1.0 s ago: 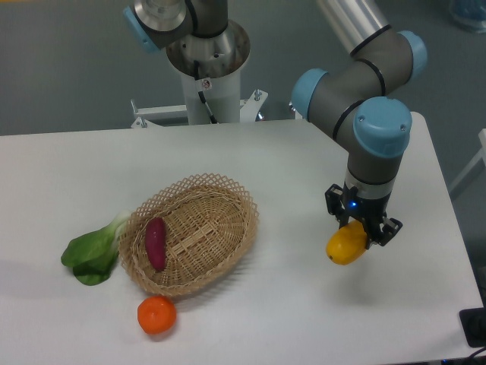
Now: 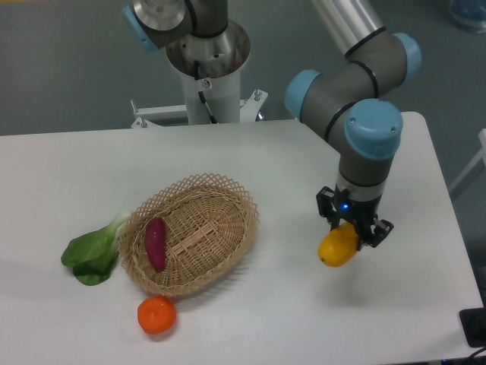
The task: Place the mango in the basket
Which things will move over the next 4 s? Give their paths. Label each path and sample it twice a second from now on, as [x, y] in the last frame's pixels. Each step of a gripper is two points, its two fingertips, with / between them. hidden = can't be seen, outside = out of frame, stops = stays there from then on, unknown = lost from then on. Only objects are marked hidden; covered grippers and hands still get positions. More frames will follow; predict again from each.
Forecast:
yellow mango: [342, 240] [293, 236] [238, 225] [209, 221] [214, 223] stops
gripper: [361, 246]/[337, 230] [307, 243]/[284, 227] [249, 230]/[232, 212] [219, 227]/[205, 208] [215, 230]/[193, 199] [249, 229]/[221, 202] [316, 244]/[279, 220] [360, 250]/[321, 225] [390, 234]/[352, 208]

